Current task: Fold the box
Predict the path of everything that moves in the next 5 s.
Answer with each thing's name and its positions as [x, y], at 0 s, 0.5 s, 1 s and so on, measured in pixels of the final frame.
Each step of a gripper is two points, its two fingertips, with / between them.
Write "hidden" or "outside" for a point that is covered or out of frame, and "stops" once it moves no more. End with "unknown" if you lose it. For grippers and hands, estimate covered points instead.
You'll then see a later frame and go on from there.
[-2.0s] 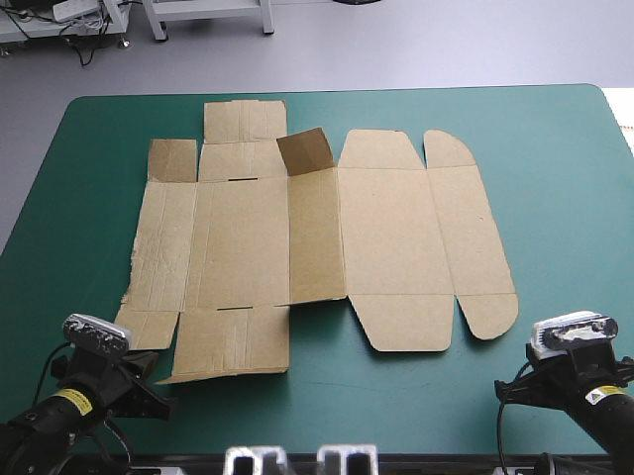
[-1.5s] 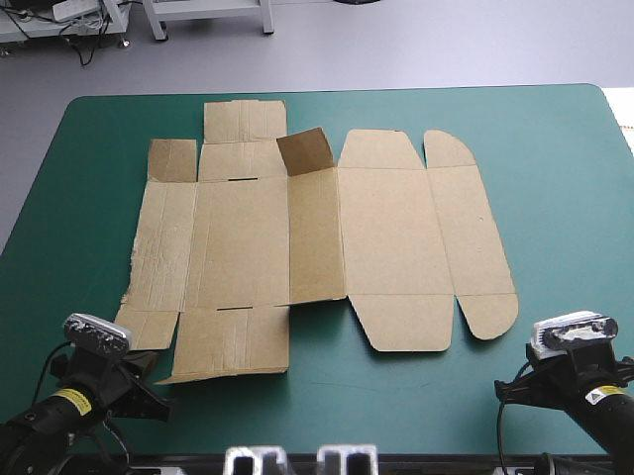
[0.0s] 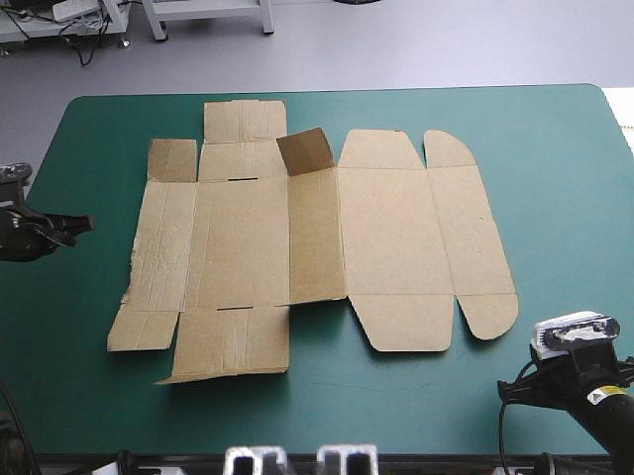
brown cardboard box: [311, 238] [311, 238] [311, 238] [311, 238] [311, 238] [311, 238] [313, 238] [330, 227] [369, 251] [349, 283] [345, 289]
left gripper: [74, 239]/[75, 244] [100, 267]/[100, 273] [113, 270]/[106, 280] [126, 273]/[112, 287] [141, 266]/[128, 281] [160, 262]/[148, 274] [164, 265]/[160, 269] [189, 214]/[185, 216] [236, 169]/[232, 165] [282, 170]/[281, 165] [302, 158]/[302, 153]

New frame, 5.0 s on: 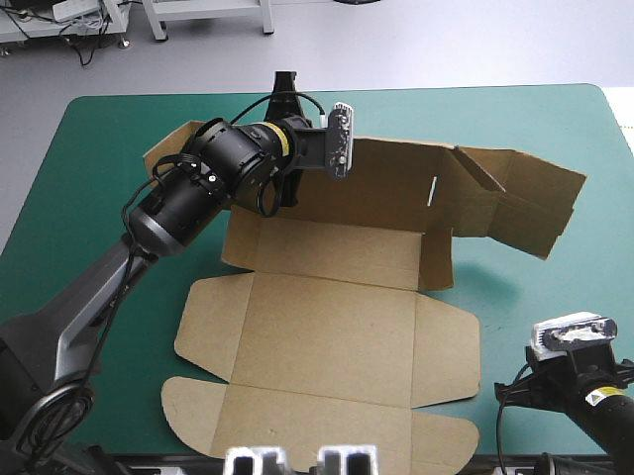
brown cardboard box: [345, 289] [333, 296] [323, 303] [323, 303] [323, 303] [322, 303] [319, 304] stops
left gripper: [302, 158]/[302, 152] [294, 176]/[294, 170] [280, 200]/[280, 194] [280, 202]/[280, 196] [280, 203]/[280, 197] [280, 202]/[280, 196] [280, 200]/[279, 194] [281, 199]/[279, 193] [285, 195]/[283, 189] [292, 188]/[290, 182] [294, 186]/[292, 180]
right gripper: [533, 360]/[539, 358] [547, 328]/[553, 325] [539, 260]/[544, 255] [538, 163]/[541, 158] [497, 142]/[499, 136] [478, 173]/[480, 168] [475, 204]/[477, 199] [465, 233]/[466, 228] [459, 244]/[460, 238] [457, 244]/[458, 238] [450, 255]/[451, 249]

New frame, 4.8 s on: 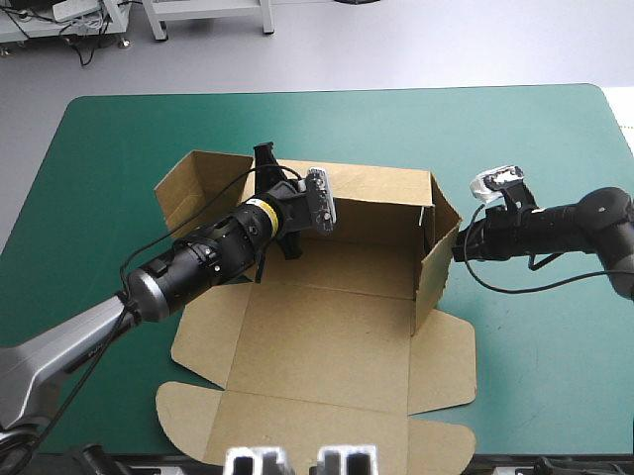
brown cardboard box: [315, 303] [315, 303] [315, 303] [314, 302] [315, 300] [320, 299] [335, 303] [349, 311] [351, 313] [342, 319] [342, 325]
left gripper: [294, 186]/[292, 180] [294, 186]/[292, 180] [294, 186]/[292, 180] [294, 186]/[292, 180] [292, 187]/[290, 179] [294, 195]/[290, 175] [309, 219]/[305, 190] [333, 256]/[330, 223] [281, 211]/[259, 182] [159, 151]/[158, 144] [116, 142]/[128, 146]
right gripper: [455, 250]/[456, 244] [443, 260]/[444, 254] [429, 267]/[431, 261] [411, 255]/[418, 250] [410, 230]/[423, 227] [414, 219]/[425, 217] [417, 213]/[427, 211] [417, 212]/[427, 211] [414, 211]/[424, 210] [425, 222]/[433, 221] [423, 223]/[431, 222]

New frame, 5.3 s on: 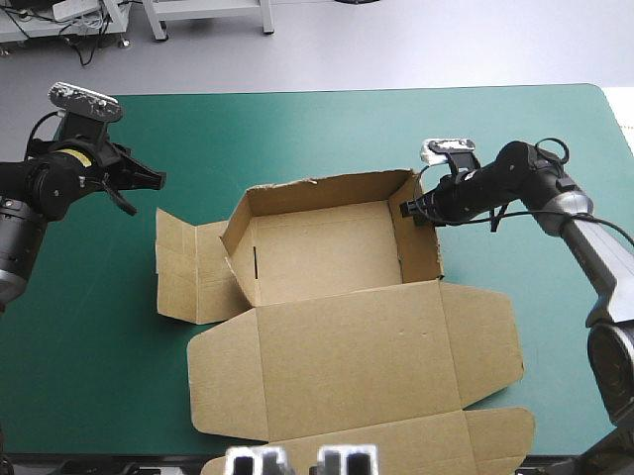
brown cardboard box: [347, 328] [349, 329] [349, 329] [349, 329] [349, 329] [352, 329] [376, 292] [377, 239] [351, 196] [346, 170] [366, 171]
left gripper: [119, 146]/[129, 150] [123, 149]/[133, 153] [129, 168]/[137, 172] [131, 206]/[138, 210] [131, 220]/[137, 224] [137, 200]/[143, 203] [132, 164]/[136, 168] [133, 143]/[135, 149] [141, 133]/[144, 139] [164, 120]/[166, 126] [198, 109]/[200, 115]
right gripper: [416, 219]/[424, 217] [425, 208]/[440, 208] [436, 188]/[462, 192] [435, 186]/[467, 193] [427, 210]/[452, 209] [421, 221]/[435, 217] [442, 171]/[451, 168] [467, 112]/[475, 109] [478, 71]/[487, 69] [485, 49]/[494, 46] [484, 55]/[492, 52]

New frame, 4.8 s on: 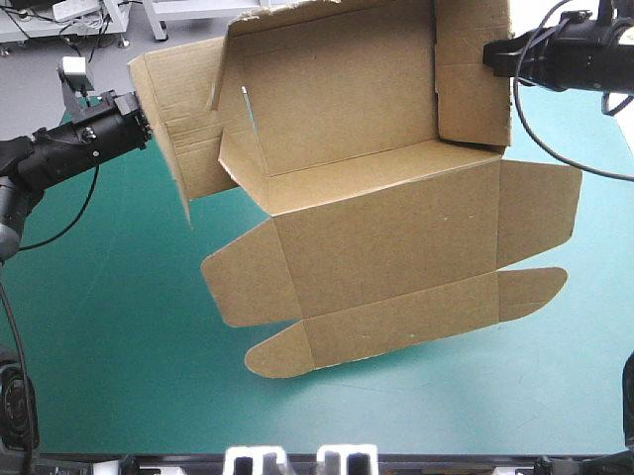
brown cardboard box: [365, 170] [368, 174] [379, 176] [386, 177] [382, 176] [376, 176] [370, 185] [365, 193] [345, 236] [316, 300] [326, 308]
left gripper: [192, 109]/[194, 115] [209, 108]/[211, 114] [239, 124]/[240, 131] [260, 142]/[261, 148] [264, 146]/[264, 153] [264, 145]/[264, 152] [263, 135]/[260, 142] [261, 125]/[257, 131] [256, 145]/[250, 149] [249, 183]/[242, 183] [261, 193]/[254, 193]
right gripper: [484, 54]/[493, 51] [482, 57]/[491, 54] [481, 57]/[490, 54] [484, 58]/[493, 55] [479, 61]/[487, 58] [471, 65]/[480, 63] [461, 78]/[470, 75] [451, 90]/[460, 88] [435, 136]/[444, 134] [414, 201]/[423, 199] [412, 205]/[422, 204]

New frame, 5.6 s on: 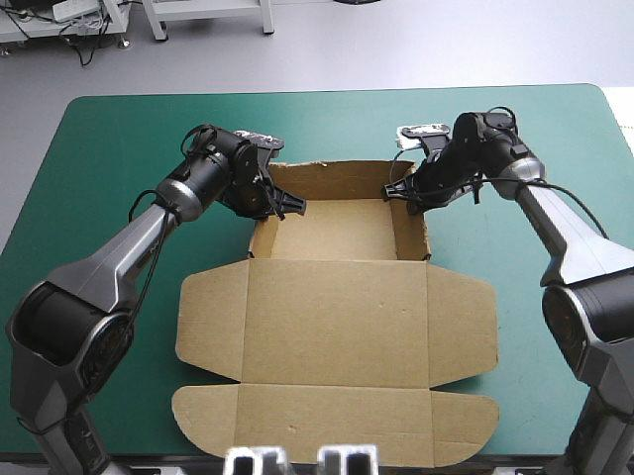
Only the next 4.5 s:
brown cardboard box: [337, 318] [337, 318] [336, 319] [335, 316] [334, 315] [334, 315] [334, 315] [334, 315] [343, 315] [383, 314]
left gripper: [275, 205]/[267, 205] [274, 206]/[266, 206] [261, 216]/[246, 213] [269, 224]/[233, 216] [274, 210]/[221, 197] [260, 175]/[215, 166] [226, 160]/[210, 155] [187, 234]/[177, 231] [162, 297]/[154, 294] [153, 292]/[145, 289]
right gripper: [410, 211]/[420, 209] [401, 215]/[429, 209] [399, 216]/[430, 209] [396, 216]/[429, 209] [395, 209]/[429, 202] [402, 172]/[437, 167] [412, 160]/[444, 156] [409, 200]/[436, 194] [408, 213]/[422, 209] [431, 198]/[441, 194]

